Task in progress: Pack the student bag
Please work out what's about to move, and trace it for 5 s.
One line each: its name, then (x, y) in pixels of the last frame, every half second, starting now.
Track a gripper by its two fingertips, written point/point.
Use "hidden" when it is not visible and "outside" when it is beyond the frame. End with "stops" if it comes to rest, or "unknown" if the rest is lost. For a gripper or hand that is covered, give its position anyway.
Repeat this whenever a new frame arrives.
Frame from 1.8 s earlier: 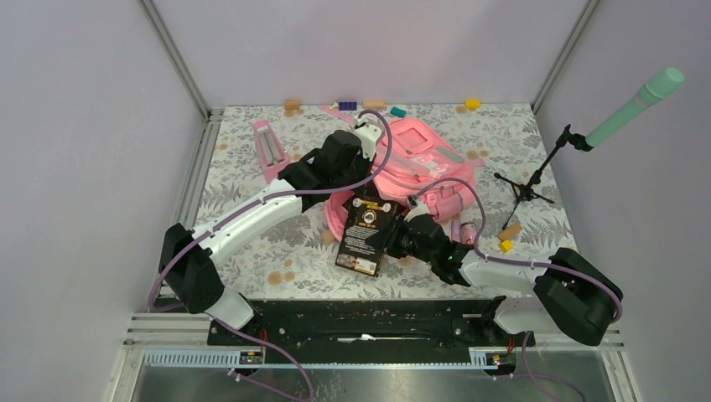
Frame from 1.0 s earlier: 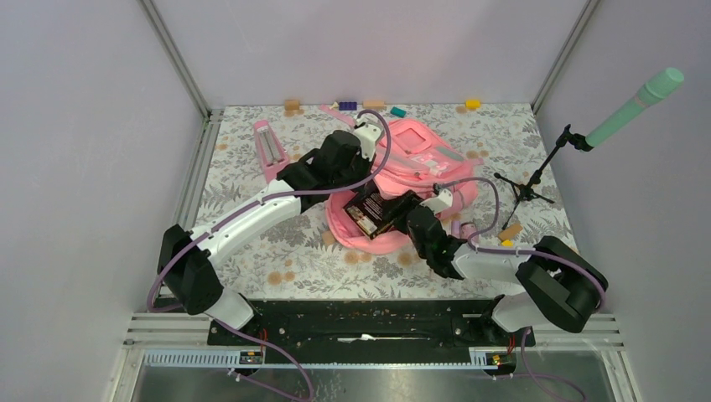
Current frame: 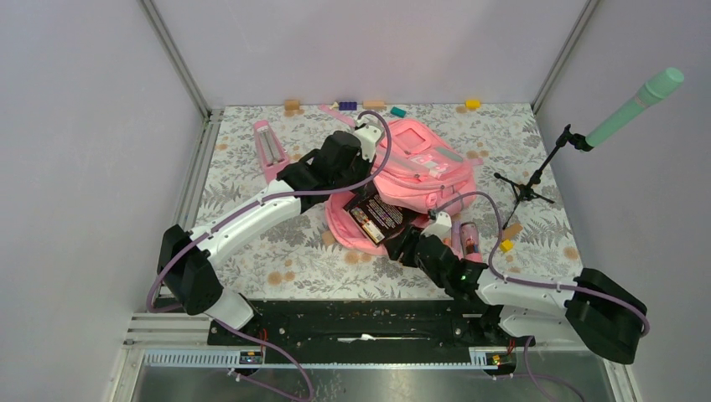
pink backpack: (401, 183) (401, 183) (400, 183) (398, 181) (397, 182) (397, 182) (390, 183) (379, 186) (376, 191) (377, 193) (379, 197)
black paperback book: (382, 213) (381, 212) (378, 201) (382, 192) (383, 194) (383, 194) (383, 195) (382, 195) (381, 200) (380, 203) (382, 206)
robot's left gripper: (369, 177)/(369, 177) (368, 178)/(368, 178) (368, 178)/(368, 178) (367, 176)/(367, 177) (366, 178)/(367, 178) (366, 178)/(367, 178) (366, 178)/(366, 178) (381, 188)/(381, 188) (386, 196)/(387, 196) (387, 197)/(387, 197) (387, 201)/(388, 202)
robot's right gripper: (385, 241)/(399, 244) (371, 243)/(380, 245) (376, 226)/(380, 227) (380, 209)/(390, 211) (392, 230)/(414, 233) (398, 237)/(415, 243) (417, 222)/(417, 222) (430, 195)/(436, 197) (427, 195)/(446, 203) (413, 208)/(431, 205) (407, 209)/(426, 192)

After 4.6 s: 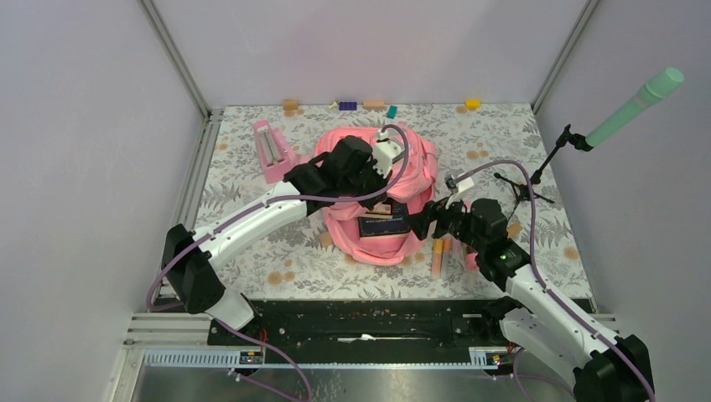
robot's left gripper: (386, 197)/(387, 197) (388, 202)/(388, 203) (387, 202)/(388, 202) (360, 190)/(383, 215) (323, 221)/(348, 234) (331, 223)/(345, 230) (334, 227)/(343, 231) (337, 224)/(343, 228) (335, 222)/(343, 226) (344, 227)/(345, 227) (348, 228)/(348, 228)
robot's right gripper: (405, 216)/(424, 207) (403, 211)/(421, 191) (404, 196)/(410, 189) (415, 188)/(415, 188) (427, 184)/(427, 184) (424, 185)/(424, 185) stops

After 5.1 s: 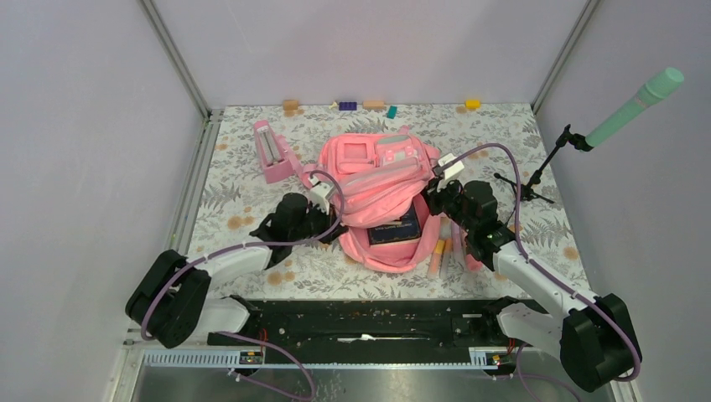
pink backpack: (379, 199) (378, 199) (377, 199) (377, 199) (377, 199) (376, 199) (375, 199) (374, 198) (370, 198) (366, 199) (363, 200)
robot's left gripper: (348, 228)/(348, 228) (344, 232)/(344, 232) (345, 235)/(345, 235) (341, 236)/(341, 236) (335, 234)/(335, 234) (334, 235)/(334, 235) (333, 235)/(333, 235) (333, 240)/(333, 240) (334, 248)/(335, 248) (336, 254)/(336, 254) (346, 261)/(346, 261)
robot's right gripper: (419, 186)/(419, 186) (418, 186)/(418, 186) (417, 188)/(417, 188) (414, 212)/(432, 206) (424, 238)/(439, 240) (407, 249)/(421, 255) (404, 252)/(404, 252) stops

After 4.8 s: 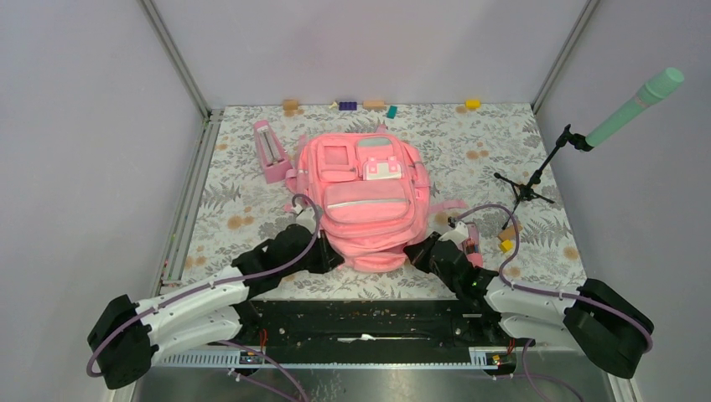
robot's left gripper: (343, 259)/(343, 259) (356, 264)/(357, 264) (371, 263)/(371, 263) (390, 259)/(390, 259) (410, 252)/(410, 252) (410, 252)/(410, 252) (409, 251)/(409, 251) (409, 251)/(409, 251) (409, 249)/(409, 249) (397, 244)/(413, 244) (361, 237)/(386, 247)
robot's right gripper: (406, 248)/(406, 248) (406, 246)/(406, 246) (405, 246)/(405, 246) (406, 245)/(406, 245) (418, 236)/(426, 237) (416, 242)/(433, 237) (402, 265)/(416, 257) (397, 260)/(411, 254) (400, 255)/(405, 253) (403, 252)/(406, 251) (405, 250)/(409, 249)

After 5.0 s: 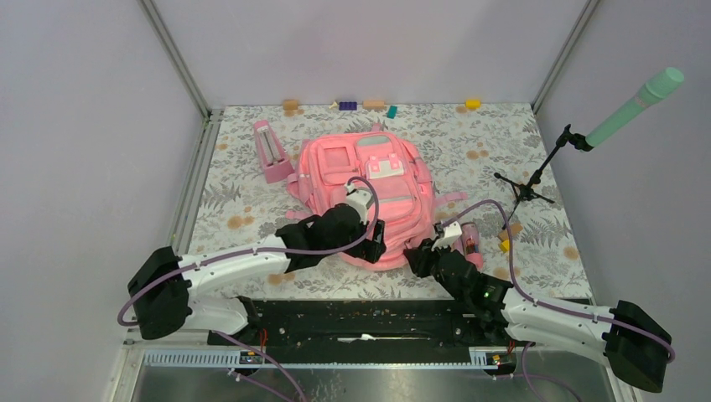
pink backpack: (366, 199) (366, 199) (366, 199) (366, 199) (364, 201) (363, 202) (360, 203) (357, 204) (355, 204) stops
robot's left gripper: (359, 237)/(384, 248) (363, 237)/(385, 256) (374, 244)/(388, 258) (380, 248)/(380, 248) (371, 247)/(371, 247) (363, 247)/(363, 247) (348, 248)/(348, 248) (340, 248)/(340, 248) (333, 246)/(333, 246) (329, 245)/(329, 245) (327, 243)/(327, 243)
robot's right gripper: (405, 250)/(409, 249) (407, 249)/(410, 248) (407, 249)/(411, 248) (409, 248)/(413, 248) (418, 243)/(420, 243) (419, 239)/(421, 239) (424, 237)/(425, 237) (423, 228)/(425, 229) (424, 218)/(426, 219) (425, 211)/(426, 211) (422, 204)/(423, 204)

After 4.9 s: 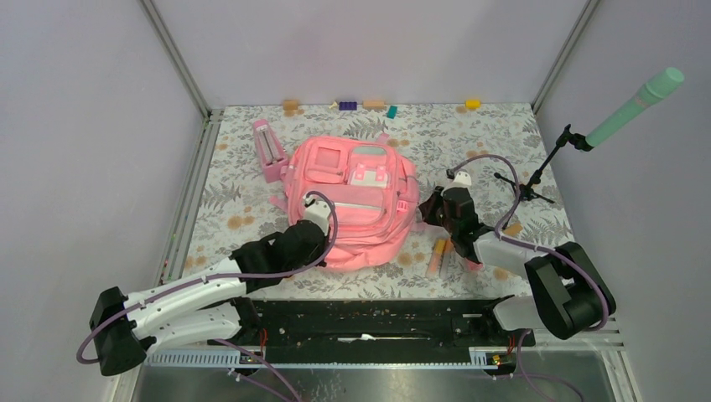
pink backpack: (351, 201) (347, 203) (341, 201) (333, 199) (331, 198) (330, 198) (329, 198) (329, 198) (331, 198) (335, 200) (337, 201)
robot's left gripper: (327, 243)/(327, 243) (321, 245)/(321, 245) (305, 234)/(305, 234) (293, 233)/(293, 233) (288, 230)/(288, 230) (287, 230)/(287, 230) (286, 229)/(286, 230) (285, 229)/(285, 229) (288, 230)/(288, 230) (295, 233)/(295, 233) (300, 236)/(300, 236)
robot's right gripper: (423, 205)/(424, 205) (420, 197)/(434, 197) (404, 209)/(418, 202) (381, 202)/(391, 194) (374, 204)/(382, 197) (372, 219)/(379, 212) (370, 215)/(376, 210) (374, 213)/(375, 212) (382, 210)/(382, 210) (386, 214)/(386, 214) (385, 221)/(385, 221)

